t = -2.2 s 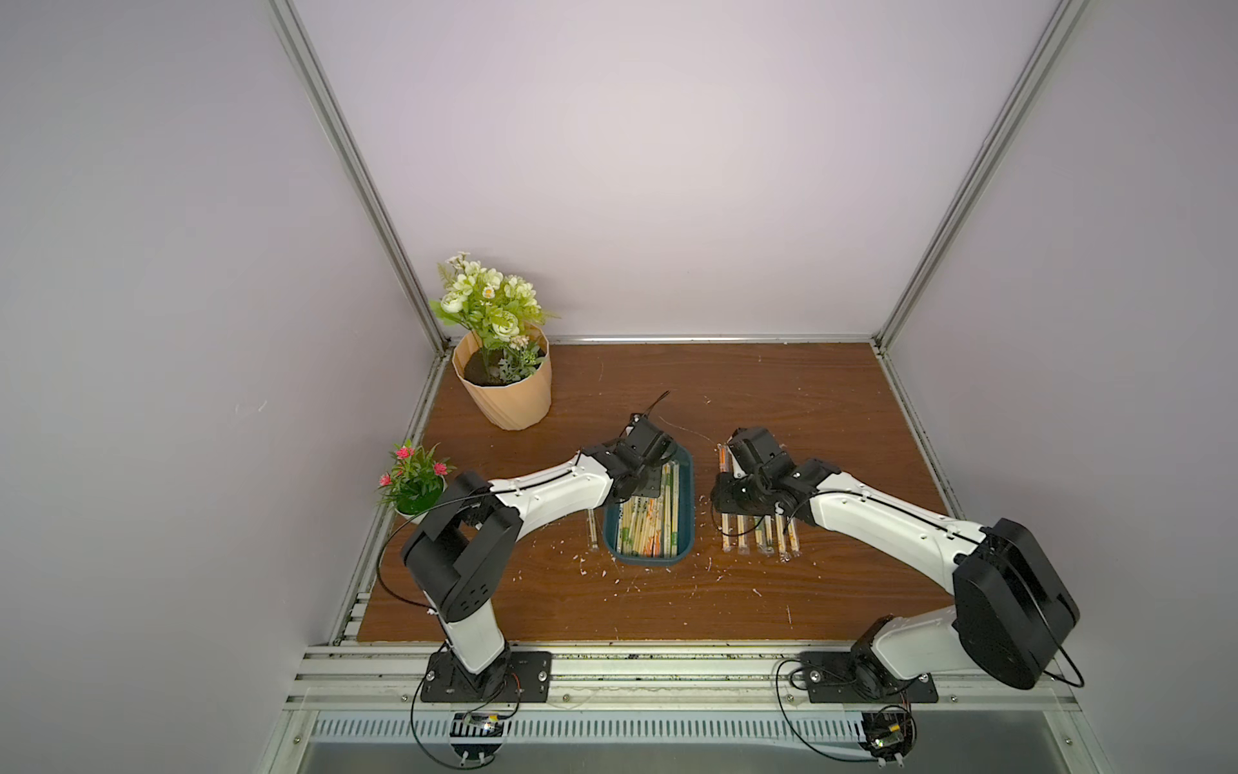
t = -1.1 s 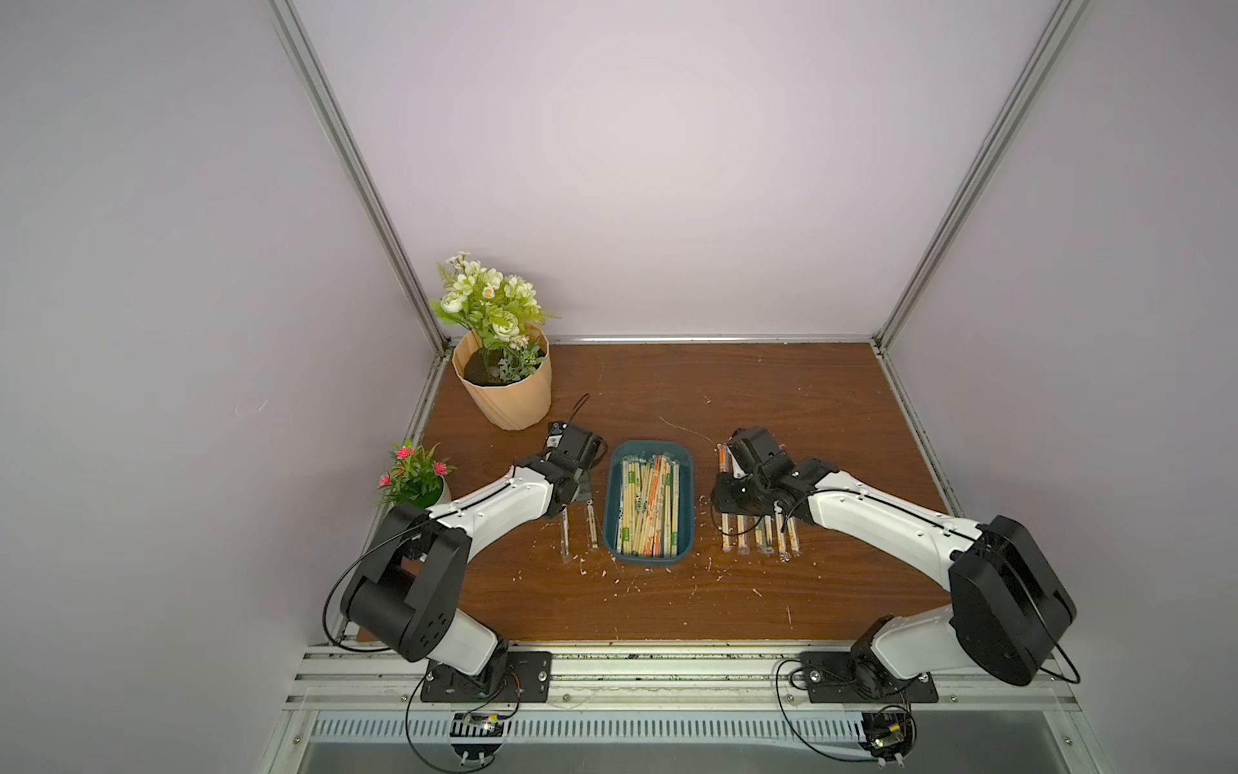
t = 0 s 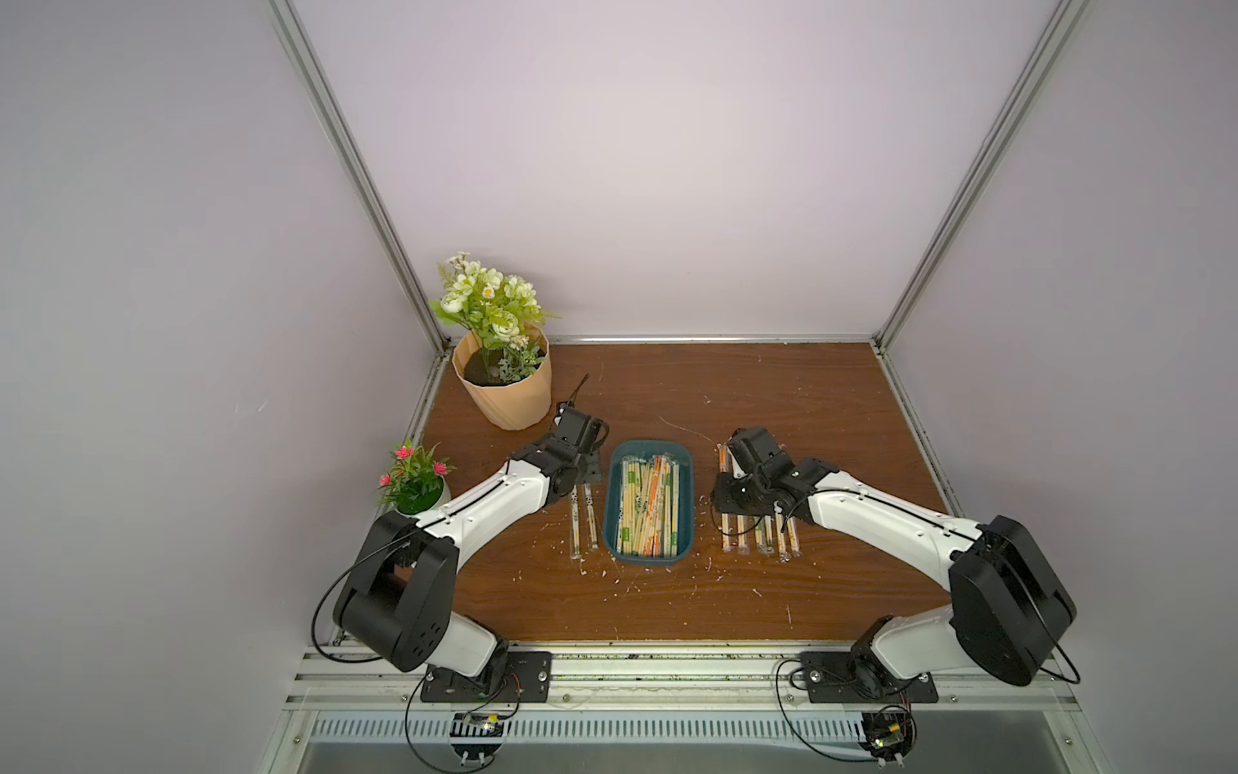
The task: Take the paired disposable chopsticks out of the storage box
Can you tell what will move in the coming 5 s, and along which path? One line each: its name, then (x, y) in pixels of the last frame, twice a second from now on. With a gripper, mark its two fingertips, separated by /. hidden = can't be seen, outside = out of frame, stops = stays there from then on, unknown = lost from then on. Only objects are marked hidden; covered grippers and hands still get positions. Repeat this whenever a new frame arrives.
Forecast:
wrapped chopstick pair: (644, 505) (644, 505) (644, 505) (644, 505) (644, 505) (643, 503) (631, 495) (595, 491) (545, 499) (549, 504) (554, 509)
robot's left gripper: (573, 464)/(593, 460) (628, 462)/(651, 462) (642, 481)/(655, 481) (640, 491)/(651, 492) (647, 490)/(650, 491) (646, 480)/(648, 480) (647, 472)/(649, 472) (588, 445)/(590, 445) (546, 480)/(548, 479) (554, 491)/(556, 490) (550, 488)/(563, 486)

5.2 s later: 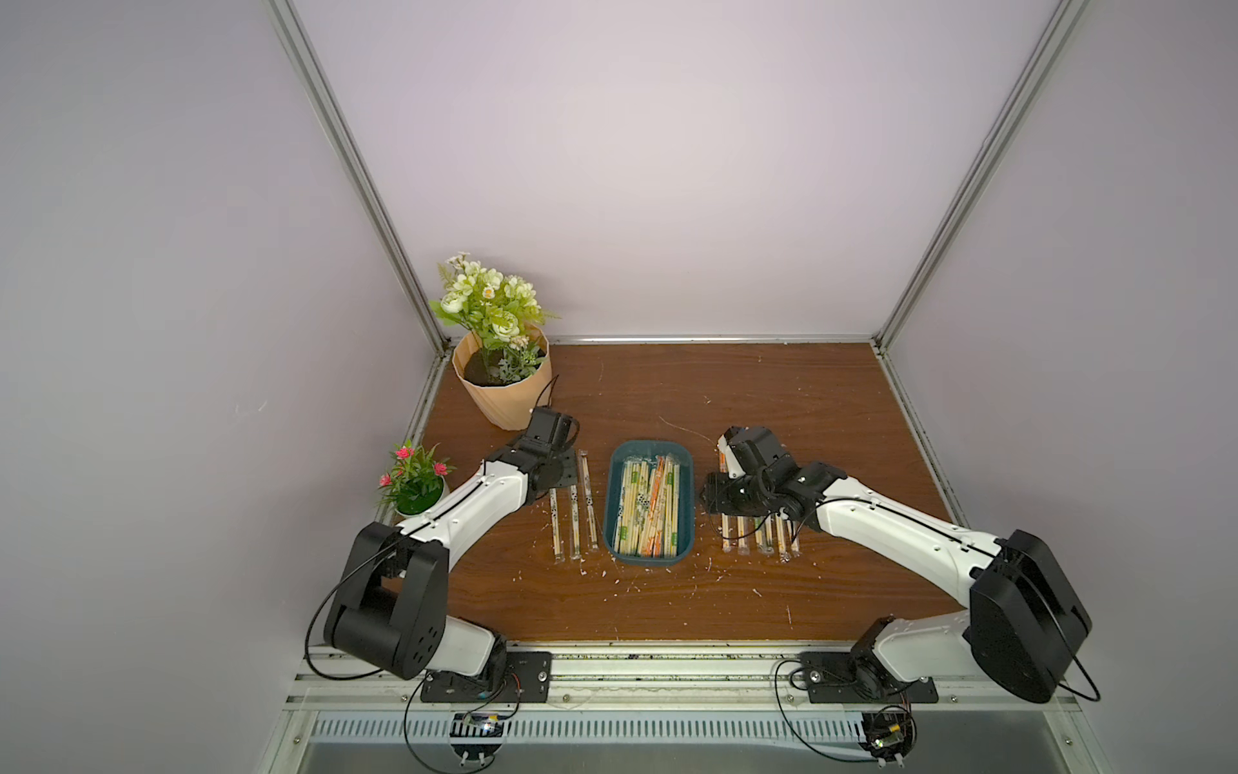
wrapped chopstick pair: (654, 505) (654, 505) (654, 505) (654, 505) (654, 505) (654, 505) (654, 501) (654, 496) (654, 491) (598, 493) (552, 496)
robot's left gripper: (554, 470)/(569, 467) (622, 459)/(637, 457) (658, 487)/(667, 488) (656, 490)/(664, 490) (655, 489)/(666, 490) (657, 490)/(666, 490) (660, 492)/(665, 492) (662, 489)/(664, 489) (662, 466)/(663, 466) (628, 445)/(630, 445) (545, 472)/(546, 472)

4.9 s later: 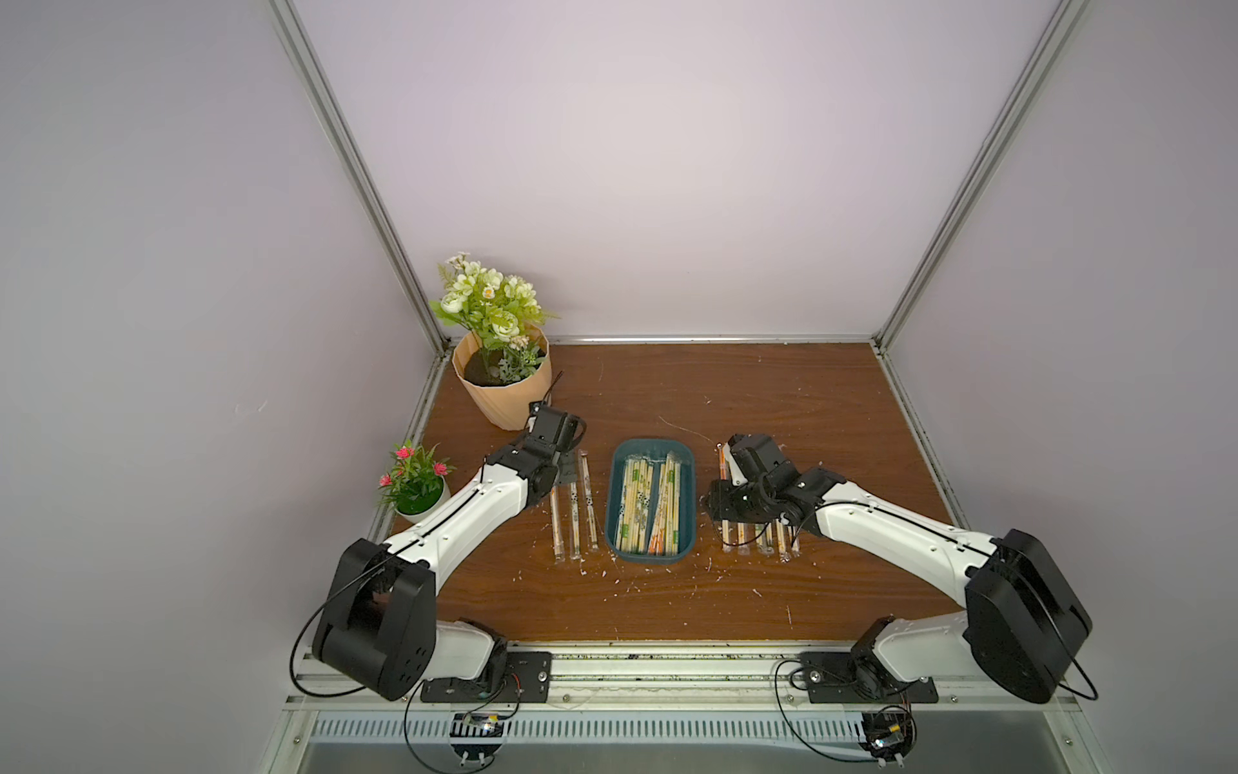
wrapped chopstick pair: (553, 493) (546, 507) (539, 518) stops
robot's left gripper: (555, 464)/(556, 463) (536, 483)/(537, 483) (532, 491)/(547, 489) (553, 468)/(573, 465) (652, 471)/(671, 471) (664, 488)/(673, 489) (664, 490)/(673, 491) (666, 486)/(669, 486) (662, 476)/(673, 476) (660, 480)/(666, 480) (656, 486)/(665, 487)

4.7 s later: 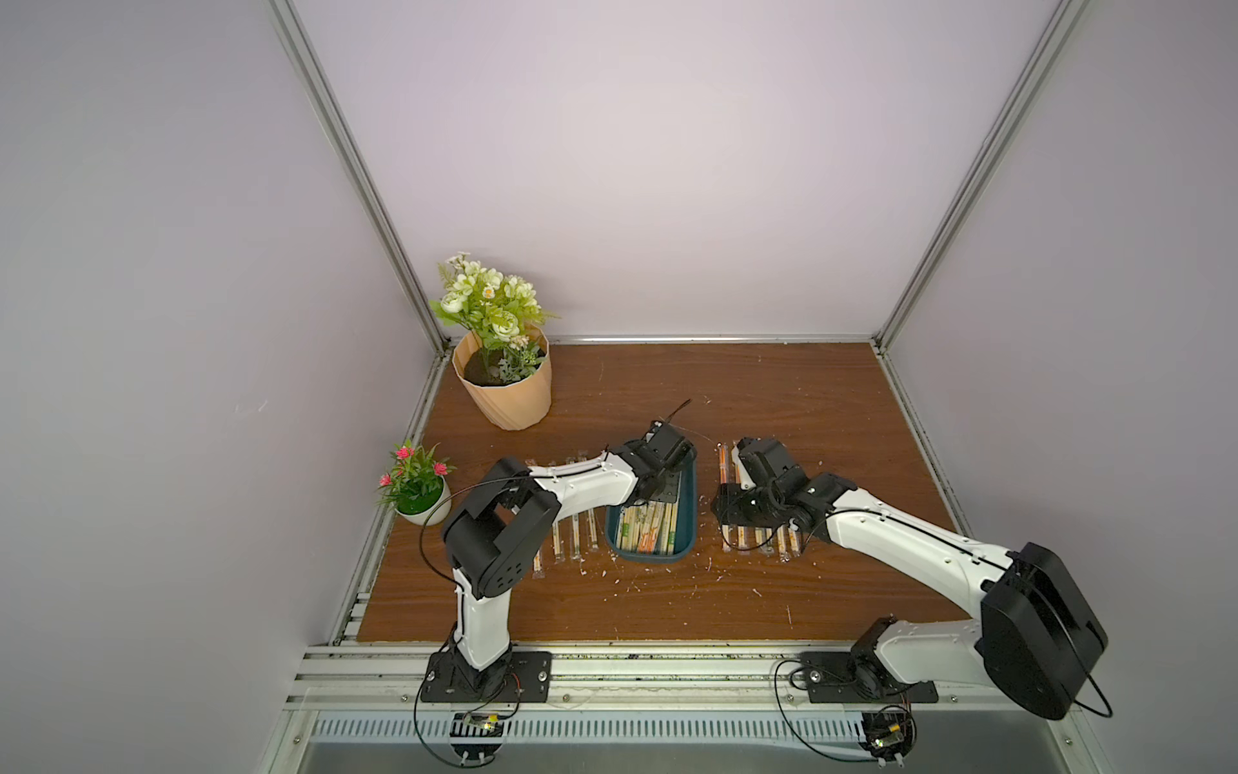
red-printed wrapped chopstick pair: (658, 505) (658, 505) (658, 505) (647, 491) (655, 488) (698, 492) (714, 490) stops
robot's left gripper: (659, 484)/(664, 485) (653, 488)/(665, 489) (659, 487)/(660, 487) (650, 466)/(652, 466) (667, 459)/(669, 459) (714, 465)/(716, 465) (718, 464)/(720, 464) (713, 469)/(724, 468) (715, 458)/(730, 457) (680, 449)/(695, 450) (660, 456)/(674, 456)
robot's right gripper: (711, 505)/(735, 507) (711, 505)/(735, 507) (711, 505)/(735, 507) (710, 503)/(734, 505) (715, 501)/(739, 503) (741, 491)/(765, 495) (748, 501)/(773, 505) (750, 501)/(775, 506) (753, 499)/(778, 504) (754, 492)/(777, 499) (737, 492)/(760, 499)

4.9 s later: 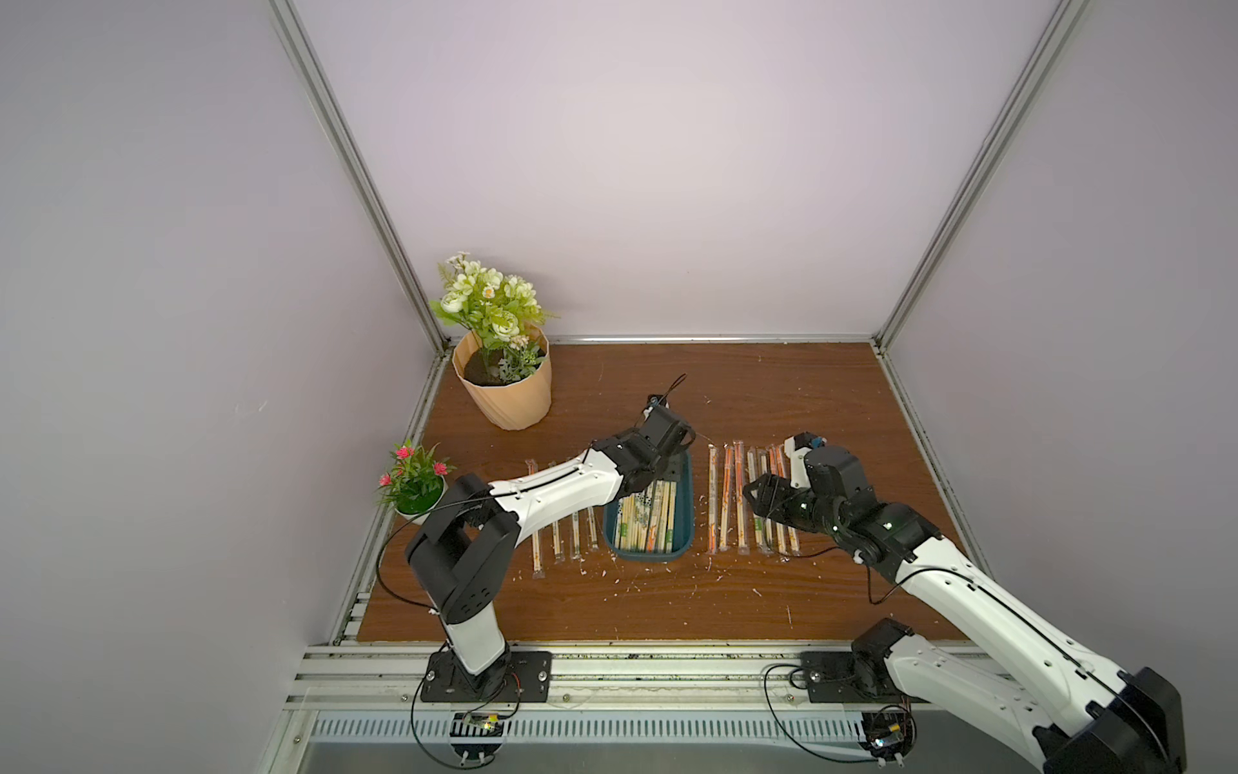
robot's left gripper: (659, 455)/(674, 455) (660, 462)/(669, 462) (653, 485)/(662, 485) (658, 487)/(666, 487) (664, 487)/(665, 487) (658, 479)/(660, 479) (648, 465)/(651, 465) (643, 468)/(653, 468) (643, 480)/(654, 480) (648, 482)/(658, 482) (663, 483)/(673, 483)
robot's right gripper: (744, 490)/(766, 497) (725, 494)/(748, 500) (717, 495)/(740, 500) stops

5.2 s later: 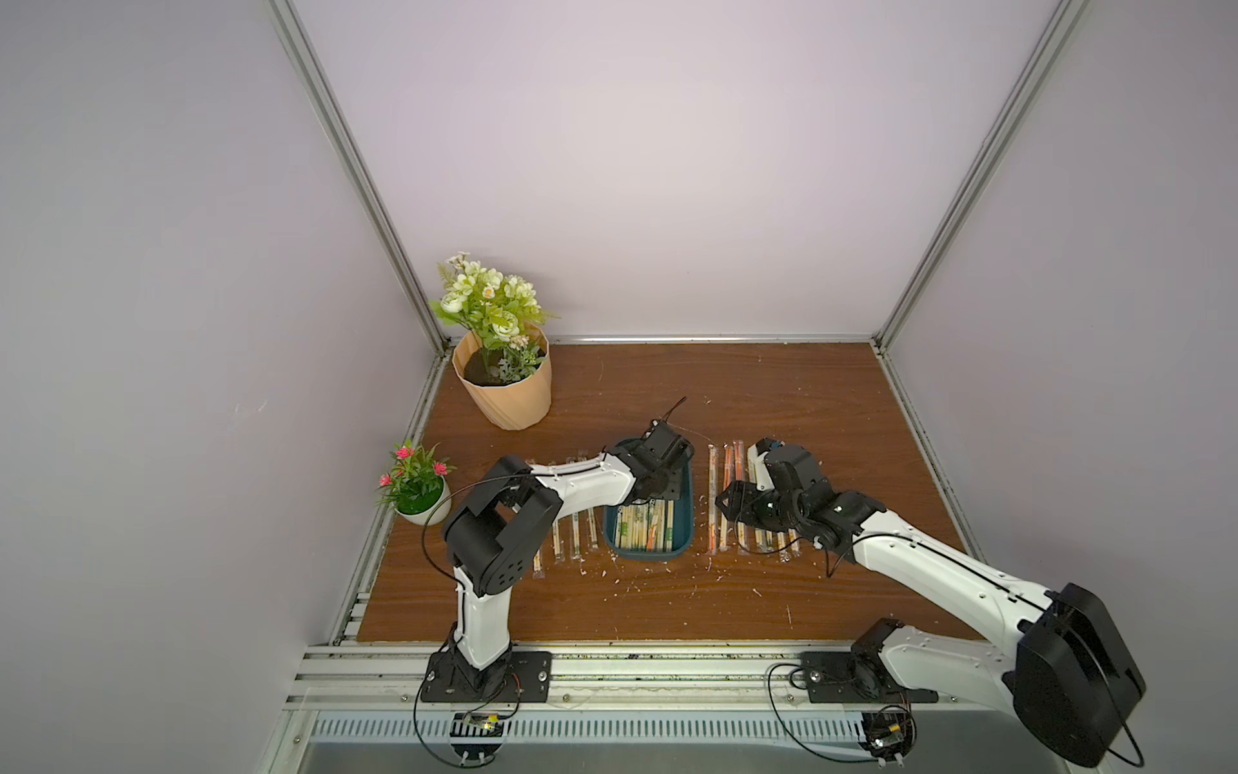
red-printed wrapped chopstick pair: (654, 503) (654, 503) (675, 498) (695, 492) (711, 488) (708, 490) stops
robot's left gripper: (664, 483)/(673, 483) (668, 482)/(670, 483) (668, 456)/(670, 456) (720, 457)/(722, 457) (717, 461)/(719, 461) (708, 462)/(721, 460) (709, 438)/(726, 436) (619, 447)/(640, 441) (568, 463)/(587, 453) stops
robot's right gripper: (715, 500)/(738, 505) (715, 500)/(738, 505) (716, 498)/(738, 503) (738, 493)/(762, 499) (744, 508)/(768, 513) (744, 508)/(768, 514) (738, 490)/(762, 496) (682, 473)/(707, 474) (640, 485)/(659, 484) (634, 493)/(641, 492) (633, 497)/(640, 496)

